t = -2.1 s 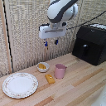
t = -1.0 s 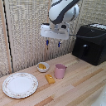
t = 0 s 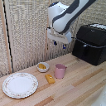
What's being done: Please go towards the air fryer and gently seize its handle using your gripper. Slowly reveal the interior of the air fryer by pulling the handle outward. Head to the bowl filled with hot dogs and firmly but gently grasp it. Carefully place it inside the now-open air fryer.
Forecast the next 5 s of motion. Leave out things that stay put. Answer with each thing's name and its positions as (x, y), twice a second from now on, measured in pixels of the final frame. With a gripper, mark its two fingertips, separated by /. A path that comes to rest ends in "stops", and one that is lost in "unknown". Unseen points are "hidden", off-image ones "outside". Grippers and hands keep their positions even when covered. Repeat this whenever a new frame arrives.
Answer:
gripper: (64, 47)/(56, 45) (67, 48)/(60, 45) (72, 48)/(65, 46) (77, 47)/(70, 45) (83, 48)/(76, 46) (87, 49)/(80, 47) (90, 50)/(83, 47) (89, 51)/(82, 49) (87, 51)/(83, 50) (86, 51)/(83, 50) (85, 52)/(82, 51)

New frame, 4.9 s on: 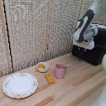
black air fryer basket: (91, 51) (90, 51) (89, 51) (89, 51) (89, 51) (89, 51) (89, 51) (88, 51) (87, 52) (85, 52) (84, 53)
gripper: (86, 52)/(82, 51) (85, 52)/(81, 51) (83, 52)/(80, 51) (83, 52)/(80, 51) (83, 52)/(80, 51) (83, 52)/(80, 51) (83, 52)/(81, 51) (81, 52)/(78, 51) (81, 52)/(78, 51) (78, 53)/(75, 52) (77, 55)/(74, 54)

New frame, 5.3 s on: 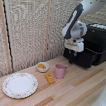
black air fryer basket: (83, 54) (82, 56) stops
white bowl with hot dogs: (43, 67) (43, 67) (43, 67) (43, 67) (43, 67) (43, 67) (43, 67) (43, 67) (43, 67) (44, 67) (45, 67)
gripper: (76, 56)/(73, 55) (74, 59)/(71, 58) (73, 59)/(70, 58) (73, 52)/(67, 50) (70, 49)/(63, 47) (64, 51)/(56, 49) (58, 55)/(49, 54) (56, 61)/(47, 60) (56, 65)/(47, 64) (56, 68)/(47, 68) (53, 69)/(50, 70)

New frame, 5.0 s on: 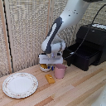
white bowl with hot dogs: (45, 67) (47, 59) (49, 51) (52, 43) (61, 36) (69, 36) (75, 37) (77, 41) (75, 46) (75, 49) (75, 52)
gripper: (53, 69)/(50, 70) (51, 65)/(50, 65) (52, 54)/(51, 54) (58, 45)/(57, 44) (67, 38)/(66, 38) (74, 37)/(74, 37) (82, 38)/(81, 38) (82, 44)/(82, 44) (81, 48)/(80, 48) (81, 51)/(81, 51) (80, 54)/(80, 54)

